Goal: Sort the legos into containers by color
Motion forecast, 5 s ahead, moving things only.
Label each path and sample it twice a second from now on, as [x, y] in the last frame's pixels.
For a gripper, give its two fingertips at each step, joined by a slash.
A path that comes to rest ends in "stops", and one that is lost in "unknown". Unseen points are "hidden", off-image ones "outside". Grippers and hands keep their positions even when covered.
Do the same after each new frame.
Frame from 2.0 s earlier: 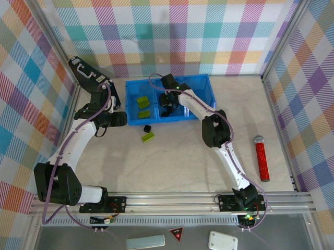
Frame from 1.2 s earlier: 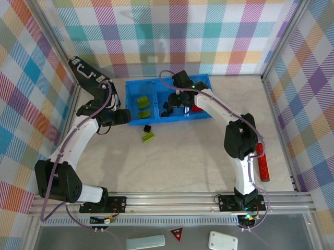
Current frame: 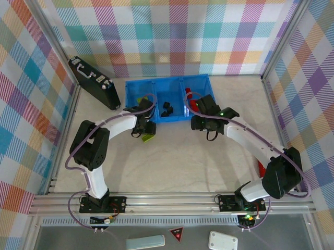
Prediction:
robot's left gripper: [141, 131]/[152, 131] [143, 128]/[150, 128] [144, 127]/[149, 127] [144, 122]/[150, 123] [143, 119]/[149, 119] [145, 119]/[151, 119] [153, 106]/[159, 106] [163, 99]/[169, 99] [166, 96]/[172, 95] [172, 100]/[177, 99] [171, 102]/[178, 100]
robot's right gripper: [195, 124]/[205, 124] [198, 128]/[208, 128] [198, 128]/[208, 129] [202, 129]/[212, 130] [203, 130]/[213, 131] [205, 128]/[216, 129] [206, 130]/[216, 131] [208, 130]/[218, 131] [208, 131]/[218, 132] stops

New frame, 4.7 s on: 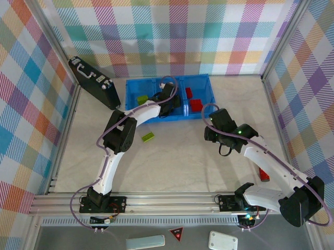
robot's left gripper: [172, 101]/[178, 100] [171, 101]/[178, 99] [163, 98]/[171, 96] [149, 109]/[158, 108] [125, 124]/[135, 122] [112, 137]/[123, 135] [110, 144]/[121, 141] stops
robot's right gripper: [209, 133]/[219, 134] [208, 133]/[219, 134] [203, 129]/[215, 129] [195, 127]/[206, 127] [172, 127]/[182, 125] [152, 129]/[162, 127] [144, 138]/[157, 132] [141, 138]/[154, 131] [143, 139]/[154, 134] [143, 138]/[153, 133] [140, 129]/[150, 125]

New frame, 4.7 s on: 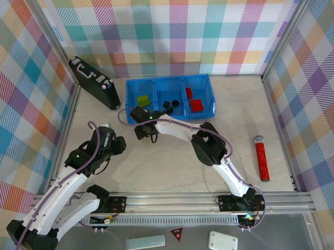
robot's left gripper: [110, 144]/[121, 141] [110, 144]/[120, 141] [110, 144]/[120, 141] [110, 144]/[121, 141] [111, 144]/[125, 140] [108, 141]/[127, 136] [102, 135]/[121, 130] [92, 129]/[110, 123] [96, 127]/[114, 122] [107, 122]/[125, 121] [106, 123]/[124, 122]
robot's right gripper: [141, 134]/[151, 130] [139, 124]/[149, 121] [135, 113]/[146, 111] [135, 114]/[147, 112] [133, 112]/[147, 108] [155, 114]/[172, 108] [205, 117]/[225, 115] [229, 122]/[247, 126] [221, 122]/[239, 123] [221, 120]/[239, 120] [221, 119]/[239, 120]

